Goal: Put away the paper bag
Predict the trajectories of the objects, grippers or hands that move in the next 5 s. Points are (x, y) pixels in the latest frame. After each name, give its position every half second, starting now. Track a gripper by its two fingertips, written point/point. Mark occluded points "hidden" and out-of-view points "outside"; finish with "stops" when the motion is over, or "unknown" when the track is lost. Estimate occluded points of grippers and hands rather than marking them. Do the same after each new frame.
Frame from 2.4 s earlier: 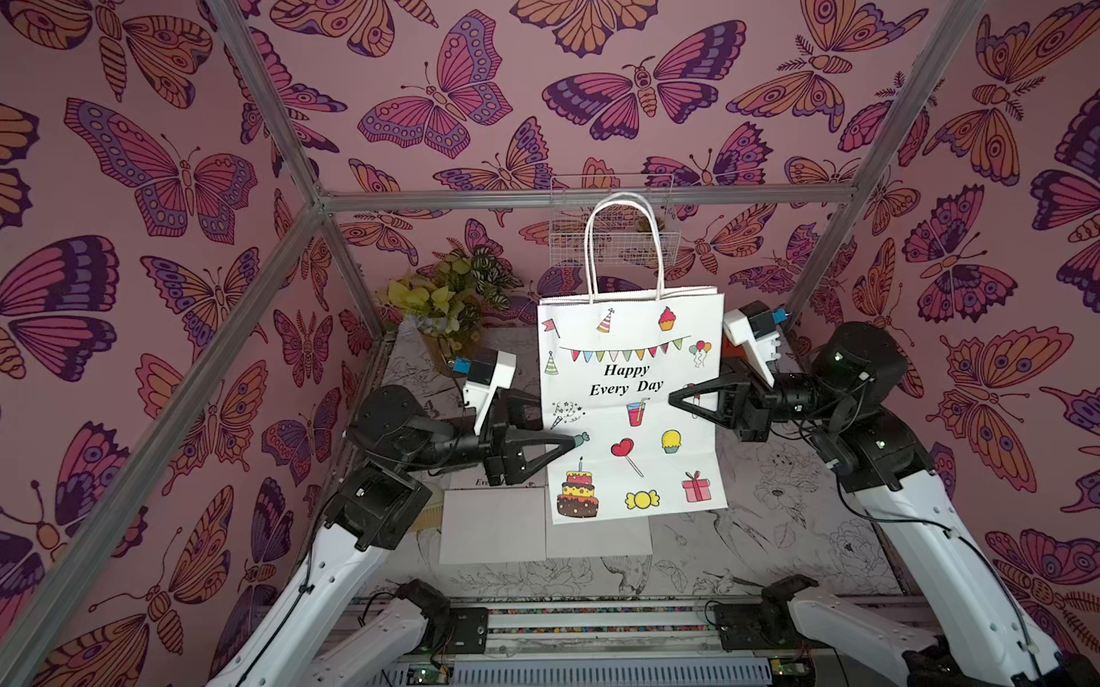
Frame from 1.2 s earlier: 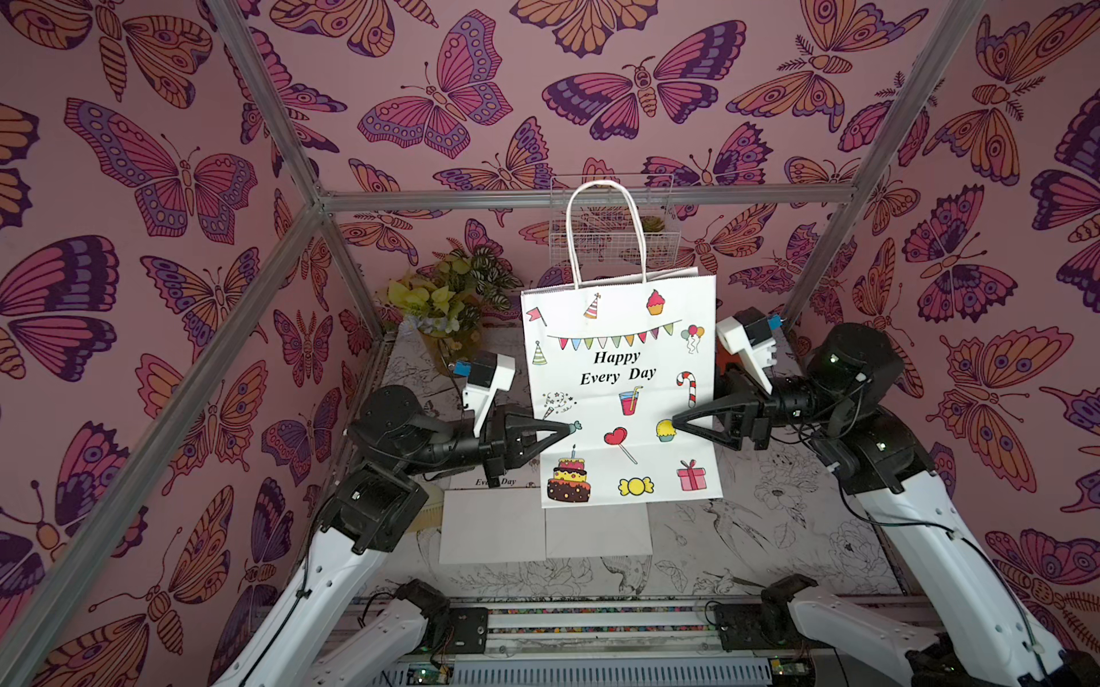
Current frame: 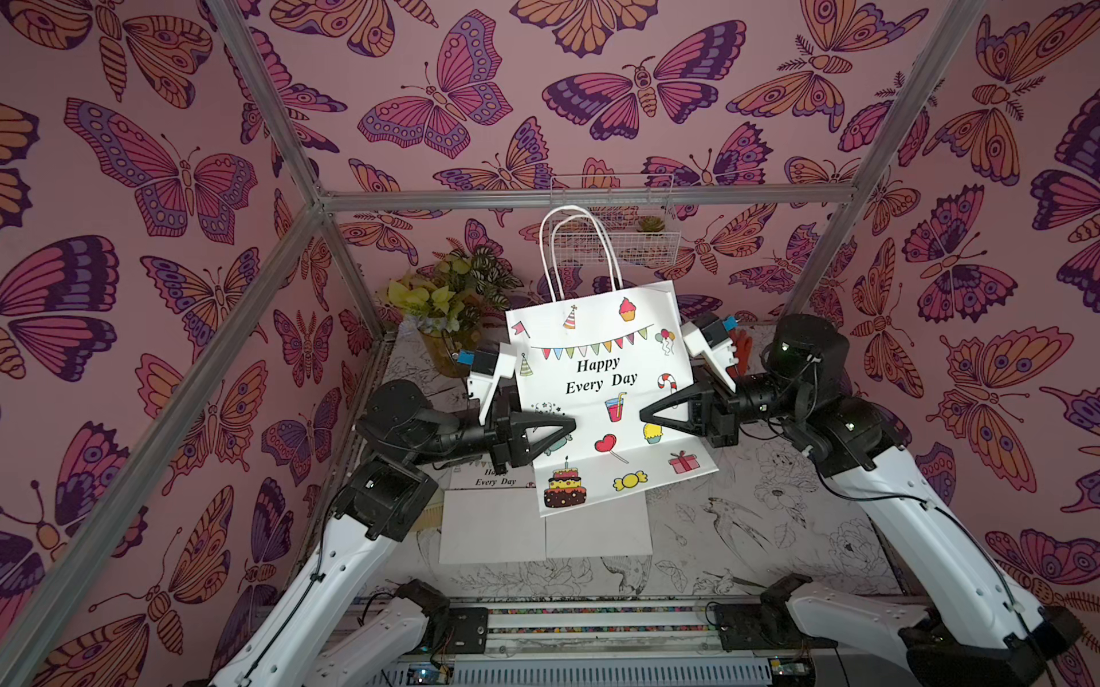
white printed paper gift bag: (610, 392) (613, 394) (615, 396) (618, 403) (619, 410) (621, 417) (621, 415) (620, 402) (618, 393) (614, 396) (615, 410)
robot's left gripper: (571, 407)/(575, 425) (573, 418)/(574, 419) (578, 424)/(578, 425) (581, 430)/(581, 431) (584, 433)/(584, 434) (584, 437)/(585, 437) (584, 437)/(584, 438) (582, 420)/(583, 421) (582, 410)/(582, 411) (574, 403)/(577, 412) (556, 390)/(559, 398)
robot's right gripper: (641, 415)/(641, 414) (653, 420)/(646, 404) (663, 390)/(662, 389) (673, 388)/(671, 371) (675, 385)/(674, 363) (676, 369)/(676, 368) (686, 361)/(686, 360) (657, 386)/(650, 368) (647, 401)/(642, 388) (643, 397)/(642, 396) (645, 412)/(644, 411)

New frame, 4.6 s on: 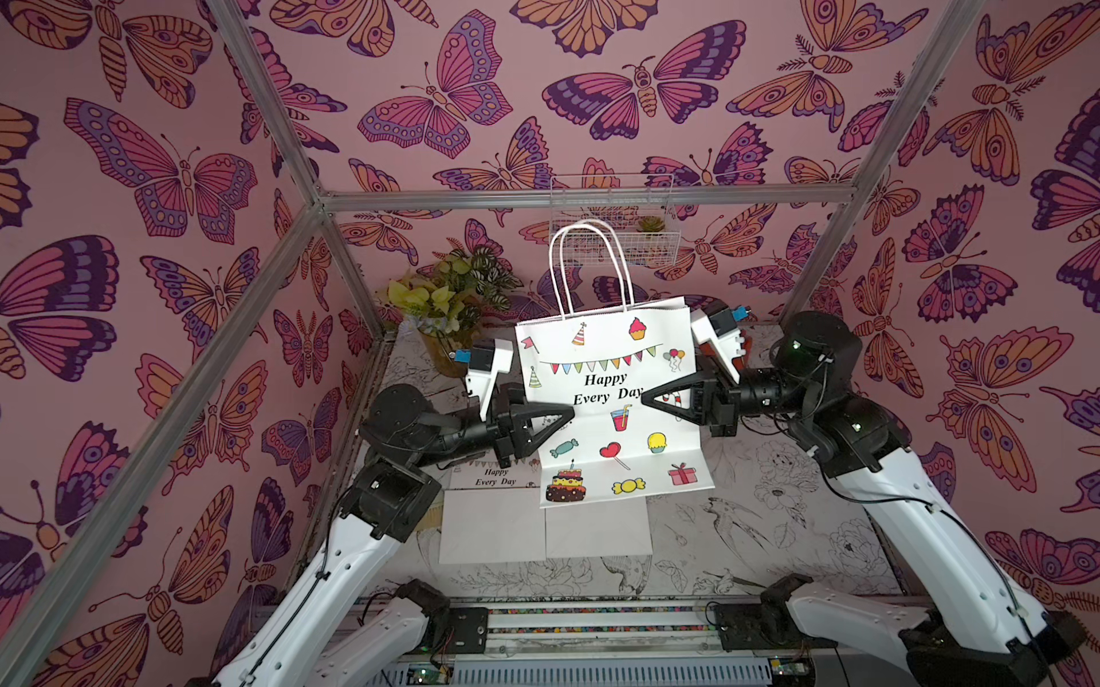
white printed paper gift bag: (614, 397) (615, 413) (616, 422) (620, 429) (617, 433) (622, 442) (617, 447) stops
robot's left gripper: (569, 399)/(573, 412) (553, 392)/(555, 396) (552, 396)/(554, 401) (549, 399)/(549, 400) (551, 401)/(551, 402) (556, 397)/(556, 398) (555, 398)/(555, 398) (558, 400)/(558, 401) (552, 402)/(553, 403) (549, 400)/(549, 401) (550, 404)/(552, 411)
robot's right gripper: (643, 398)/(642, 397) (646, 416)/(645, 415) (650, 419)/(649, 418) (651, 422)/(651, 421) (655, 406)/(652, 398) (664, 389)/(664, 388) (678, 382)/(678, 381) (681, 379)/(681, 378) (678, 388)/(674, 375) (670, 398)/(667, 389) (670, 399)/(669, 397)

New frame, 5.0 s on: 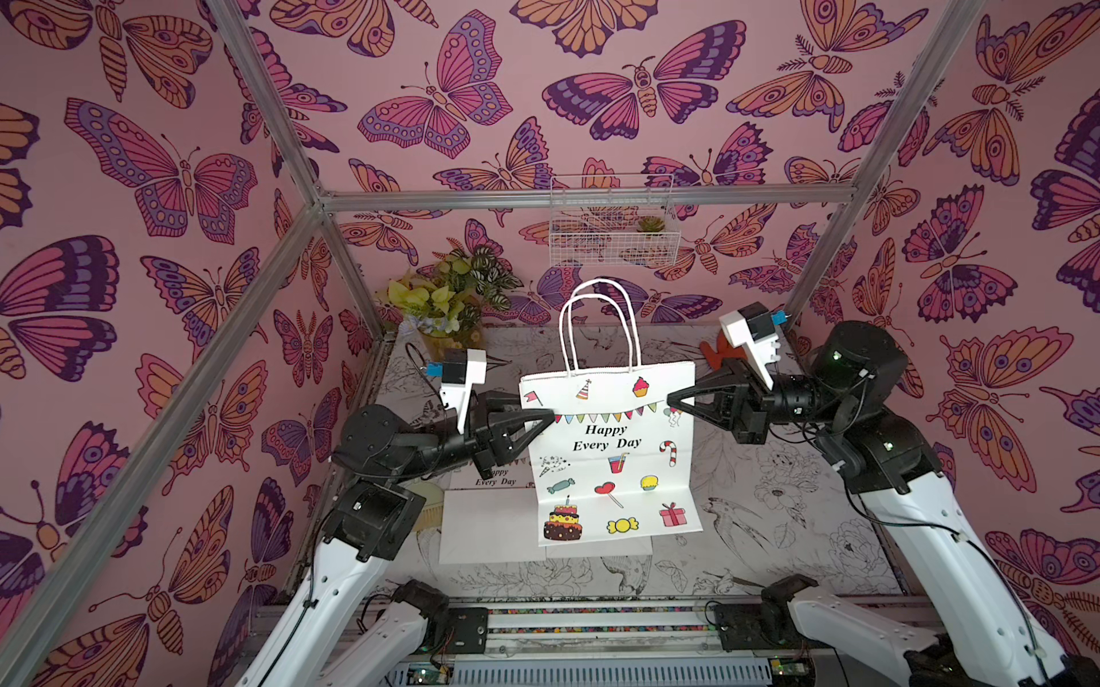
white printed paper gift bag: (612, 447) (621, 436) (614, 433) (613, 425) (617, 418) (615, 405) (617, 403) (624, 389) (622, 395) stops
robot's left gripper: (550, 404)/(553, 416) (556, 422)/(557, 425) (550, 415)/(550, 416) (551, 414)/(552, 420) (556, 423)/(556, 424) (551, 419)/(551, 419) (550, 419)/(550, 420) (549, 424)/(551, 438) (546, 415)/(550, 432) (546, 416)/(546, 417) (540, 410)/(541, 411)
robot's right gripper: (670, 398)/(669, 397) (683, 387)/(683, 386) (684, 401)/(680, 392) (679, 397)/(678, 395) (687, 384)/(686, 383) (688, 396)/(682, 384) (685, 394)/(684, 393) (692, 374)/(692, 374) (692, 382)/(691, 381) (690, 390)/(689, 386) (689, 402)/(688, 399)

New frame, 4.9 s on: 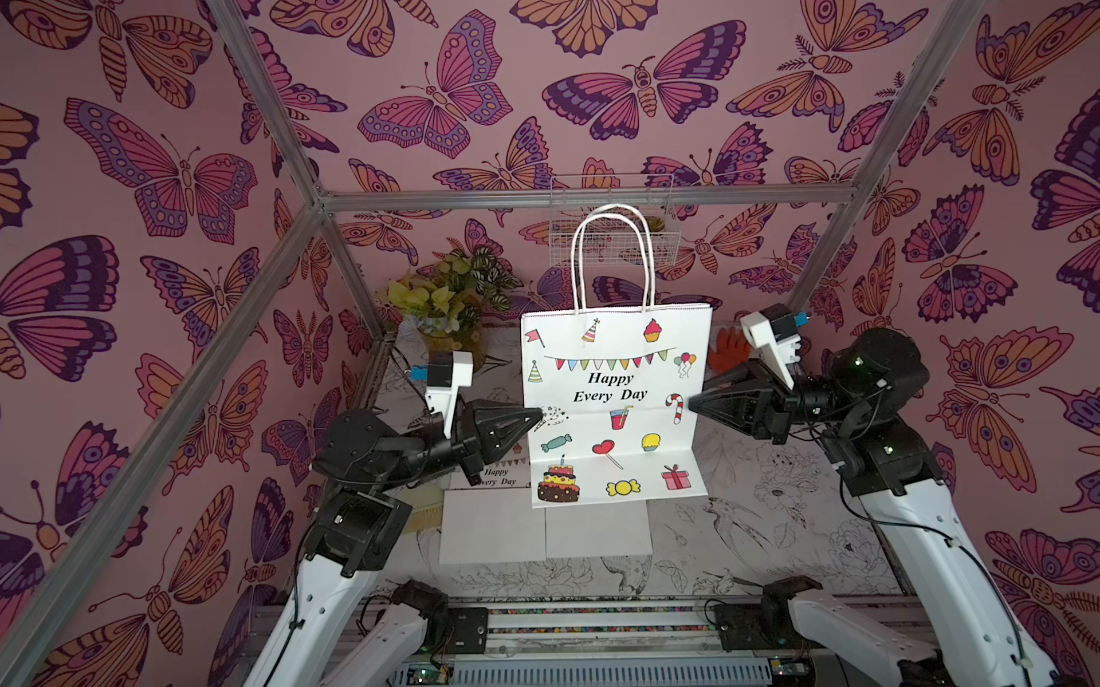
white printed paper gift bag: (617, 397) (614, 392) (615, 393) (611, 386) (610, 381) (609, 380) (603, 371) (602, 367) (599, 360) (602, 355) (607, 351)
robot's left gripper: (541, 411)/(541, 412) (542, 407)/(546, 423) (548, 428)/(548, 429) (546, 422)/(546, 423) (542, 414)/(546, 429) (544, 427)/(544, 428) (540, 421)/(540, 422) (539, 416)/(541, 424) (542, 428)/(543, 435) (546, 420)/(547, 421) (551, 413)/(551, 413)
robot's right gripper: (691, 403)/(687, 395) (687, 398)/(686, 397) (686, 394)/(686, 393) (687, 409)/(682, 400) (683, 406)/(682, 405) (684, 400)/(683, 399) (688, 413)/(681, 401) (681, 414)/(680, 413) (681, 406)/(680, 405) (711, 458)/(678, 405) (686, 442)/(664, 402)

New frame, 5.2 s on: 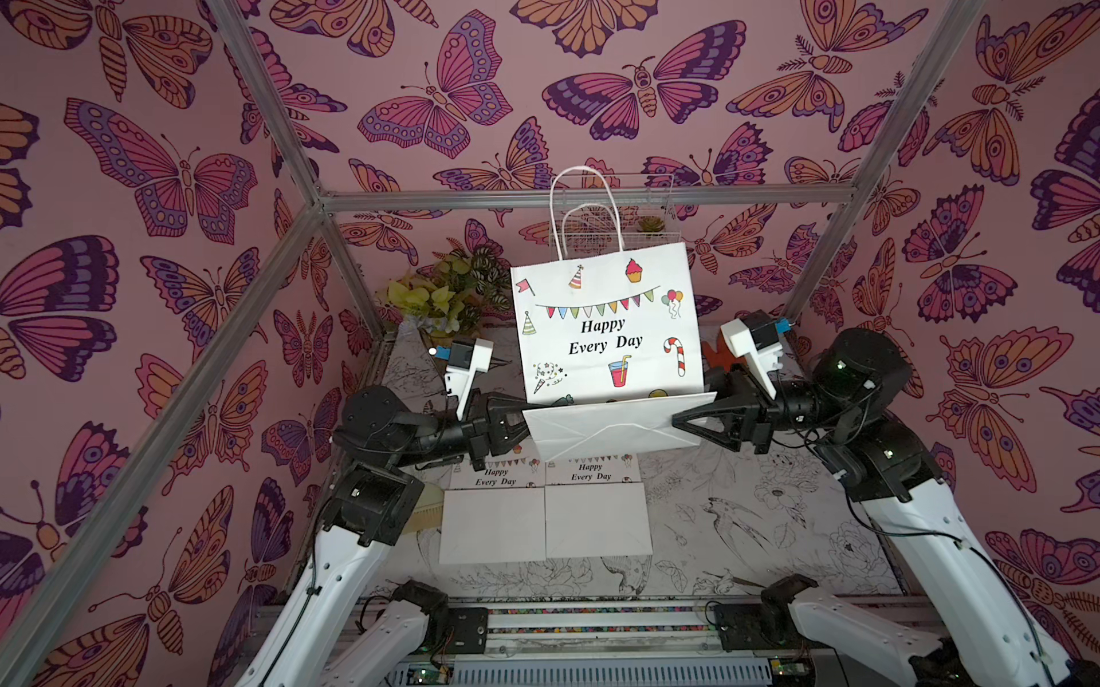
white printed paper gift bag: (608, 349) (608, 360) (608, 361) (609, 359) (610, 360) (609, 362) (607, 365) (610, 368) (603, 374) (596, 378) (587, 367)
robot's left gripper: (552, 411)/(552, 412) (545, 401)/(549, 433) (551, 416)/(545, 468) (557, 428)/(556, 438) (555, 425)/(556, 426) (556, 425)/(556, 429) (552, 409)/(552, 410) (553, 410)/(553, 411) (554, 403)/(556, 417) (562, 404)/(562, 406) (553, 400)/(554, 402)
robot's right gripper: (674, 419)/(665, 398) (669, 400)/(668, 398) (669, 399)/(669, 397) (670, 398)/(670, 396) (670, 400)/(668, 395) (674, 397)/(674, 396) (670, 396)/(670, 395) (677, 398)/(673, 386) (671, 383)/(670, 382) (663, 389)/(663, 388) (671, 420)/(658, 395)

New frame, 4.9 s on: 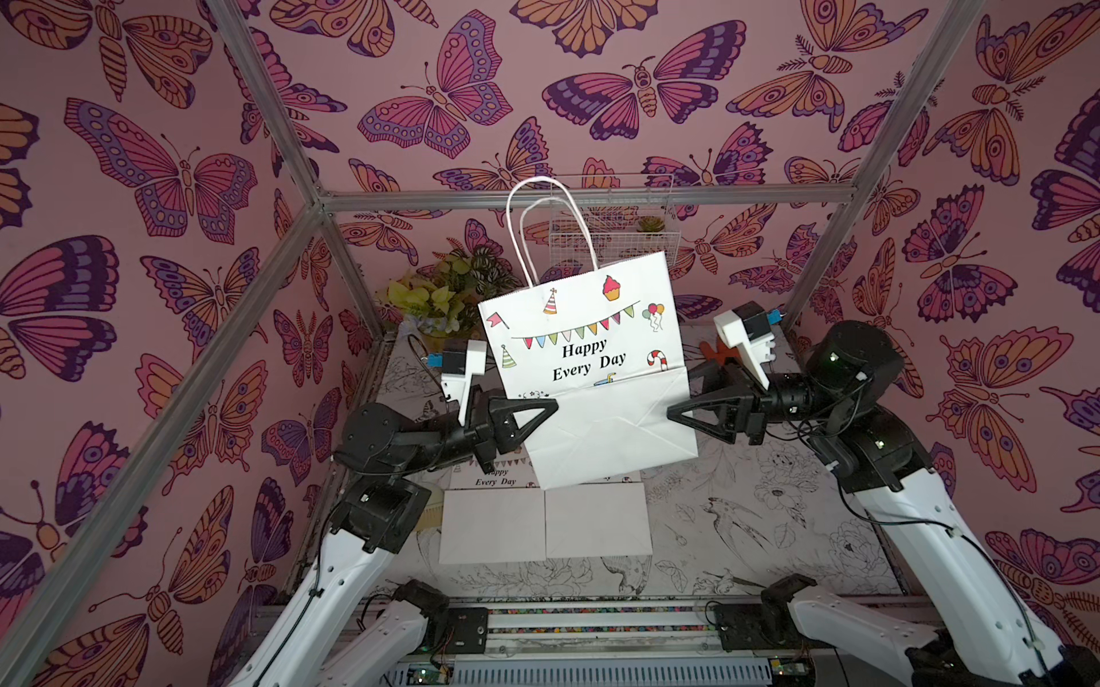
white printed paper gift bag: (589, 369) (579, 359) (587, 364) (606, 378) (615, 385) (621, 381) (637, 370) (647, 370) (659, 398) (688, 442) (703, 450)
robot's left gripper: (556, 403)/(556, 404) (549, 395)/(549, 396) (550, 395)/(551, 398) (571, 408)/(571, 409) (576, 412)/(577, 413) (578, 408)/(578, 427) (581, 430)/(580, 445) (582, 426)/(582, 427) (555, 405)/(570, 442) (501, 401)/(543, 421) (491, 401)/(535, 415)
robot's right gripper: (669, 412)/(659, 391) (657, 423)/(648, 407) (651, 411)/(651, 410) (662, 392)/(656, 377) (652, 389)/(650, 382) (647, 387)/(647, 386) (676, 370)/(676, 369) (672, 367)/(672, 362) (682, 397)/(682, 397) (697, 435)/(698, 435) (711, 437)/(713, 437)

